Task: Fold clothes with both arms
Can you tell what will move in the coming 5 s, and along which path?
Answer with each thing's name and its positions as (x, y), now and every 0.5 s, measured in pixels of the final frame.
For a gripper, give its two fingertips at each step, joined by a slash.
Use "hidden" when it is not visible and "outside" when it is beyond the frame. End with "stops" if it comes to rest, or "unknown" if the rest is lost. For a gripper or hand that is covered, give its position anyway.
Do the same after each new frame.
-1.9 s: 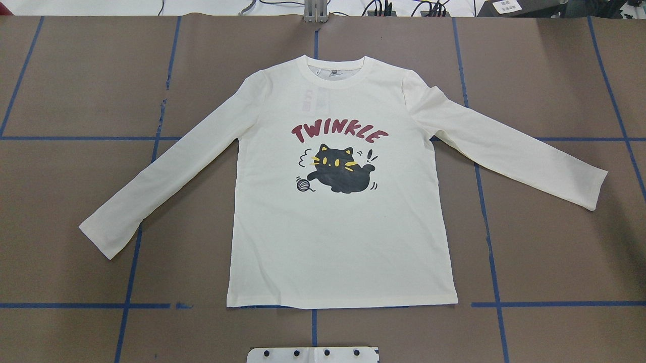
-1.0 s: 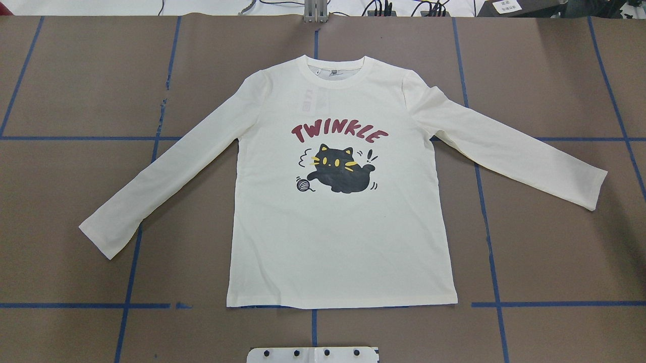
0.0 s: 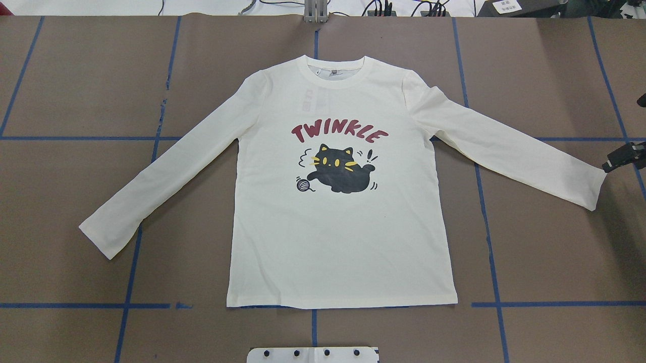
white long-sleeve shirt: (337, 179) (337, 179) (337, 179) (337, 179) (334, 179) (325, 181) (317, 183) stops
robot's left gripper: outside outside outside outside outside outside outside outside outside (3, 158)/(38, 161) (63, 205)/(93, 201)
robot's right gripper: (604, 170)/(634, 167) (595, 171)/(622, 169) (600, 172)/(606, 172) (594, 168)/(594, 168) (557, 149)/(557, 149) (439, 129)/(439, 129) (311, 143)/(311, 143) (243, 156)/(243, 156) (218, 162)/(236, 167) (262, 141)/(299, 155) (384, 125)/(417, 141)

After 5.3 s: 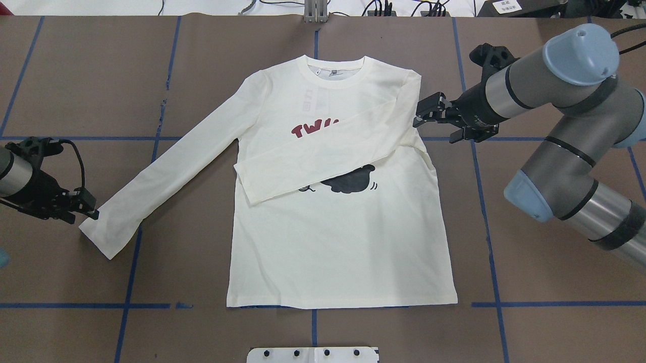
white long-sleeve shirt: (313, 186) (313, 186) (313, 186) (313, 186) (313, 186) (313, 186) (313, 186) (314, 186) (320, 186) (325, 186) (332, 187)
robot's left gripper: (75, 220)/(98, 216) (78, 224)/(99, 221) (80, 225)/(95, 222) (79, 225)/(94, 222) (78, 225)/(94, 223) (79, 226)/(93, 224) (86, 226)/(86, 226) (94, 229)/(94, 229) (148, 201)/(148, 201) (279, 103)/(279, 102) (391, 91)/(391, 91)
robot's right gripper: (414, 124)/(448, 139) (417, 125)/(451, 139) (417, 125)/(451, 139) (418, 124)/(451, 139) (418, 125)/(451, 139) (418, 125)/(452, 139) (418, 125)/(451, 139) (422, 123)/(456, 137) (453, 114)/(486, 129) (505, 110)/(537, 123) (527, 109)/(559, 123)

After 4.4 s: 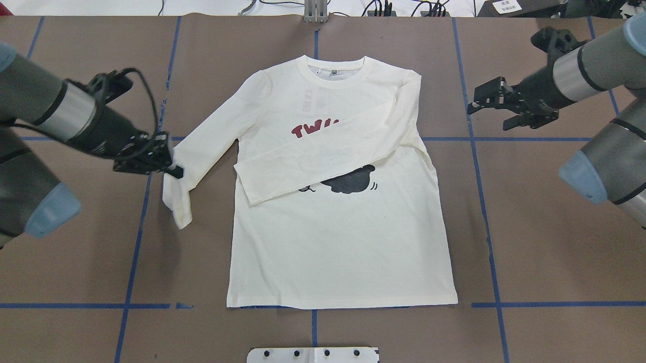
white long-sleeve shirt: (324, 186) (330, 187) (336, 188) stops
robot's left gripper: (251, 121)/(252, 120) (374, 84)/(374, 84) (417, 112)/(419, 112) (399, 118)/(420, 104) (288, 135)/(311, 122) (249, 132)/(272, 121) (249, 118)/(272, 107) (248, 117)/(272, 106) (246, 118)/(269, 107) (246, 118)/(269, 107) (252, 156)/(274, 143)
robot's right gripper: (496, 110)/(529, 123) (524, 109)/(556, 123) (530, 109)/(562, 123) (514, 115)/(546, 129) (422, 179)/(455, 199) (410, 248)/(440, 270) (440, 277)/(470, 297) (442, 290)/(470, 309) (445, 297)/(461, 308) (451, 303)/(451, 303) (447, 311)/(447, 312)

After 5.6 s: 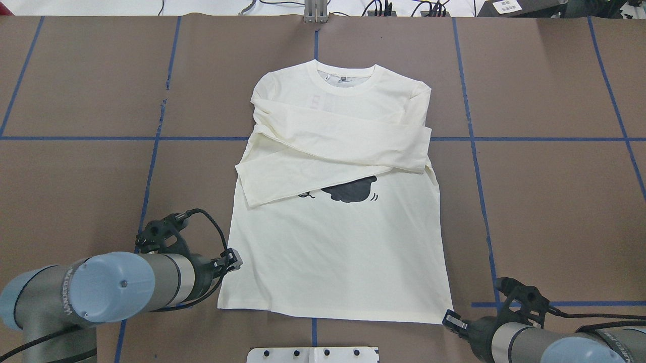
robot's left gripper: (217, 275)/(240, 261) (204, 305)/(226, 291) (213, 320)/(232, 308) (216, 325)/(233, 316) (217, 319)/(233, 309) (219, 311)/(235, 303) (224, 309)/(237, 302) (234, 297)/(235, 297) (229, 302)/(230, 301) (236, 309)/(236, 309) (253, 259)/(253, 258)
robot's right gripper: (450, 325)/(450, 325) (455, 323)/(455, 324) (455, 324)/(456, 324) (455, 323)/(456, 323) (455, 322)/(455, 323) (455, 322)/(455, 322) (454, 322)/(455, 323) (454, 322)/(454, 322) (462, 322)/(463, 322) (461, 317)/(461, 318) (441, 261)/(442, 261)

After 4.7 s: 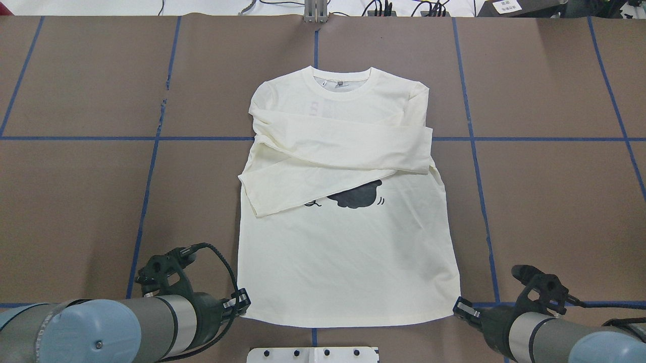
white long-sleeve shirt: (346, 204) (344, 182) (343, 156) (343, 142) (343, 137) stops
robot's left gripper: (245, 303)/(246, 303) (253, 231)/(253, 231) (246, 157)/(247, 157) (247, 116)/(248, 116) (244, 103)/(245, 103) (248, 102)/(249, 102) (246, 104)/(247, 104) (242, 106)/(247, 104) (245, 110)/(255, 105) (247, 117)/(260, 110) (246, 117)/(259, 110)
robot's right gripper: (454, 305)/(454, 306) (439, 235)/(439, 235) (444, 159)/(444, 160) (444, 115)/(444, 115) (443, 107)/(443, 107) (442, 103)/(443, 103) (439, 101)/(439, 102) (437, 100)/(440, 101) (440, 111)/(454, 117) (437, 167)/(456, 179) (432, 179)/(451, 193)

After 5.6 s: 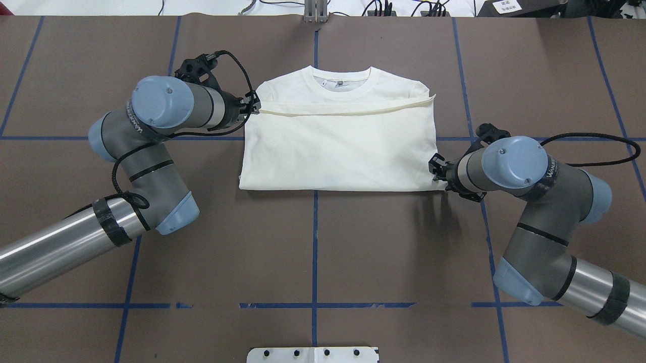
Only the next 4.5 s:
white long-sleeve shirt: (342, 133) (352, 143) (363, 154) (379, 183) (392, 215) (398, 227) (398, 227) (397, 227) (368, 208) (321, 179)
robot's left gripper: (244, 117)/(257, 110) (243, 118)/(256, 111) (255, 127)/(268, 119) (277, 157)/(295, 146) (274, 198)/(295, 181) (273, 222)/(293, 205) (274, 214)/(291, 201) (278, 204)/(281, 202) (249, 164)/(250, 163) (245, 88)/(246, 88)
robot's right gripper: (435, 178)/(447, 187) (440, 179)/(440, 180) (461, 225)/(461, 225) (461, 345)/(469, 349) (447, 301)/(485, 325) (445, 205)/(476, 234) (447, 193)/(477, 223) (449, 189)/(480, 218) (445, 187)/(476, 216) (423, 178)/(453, 207)

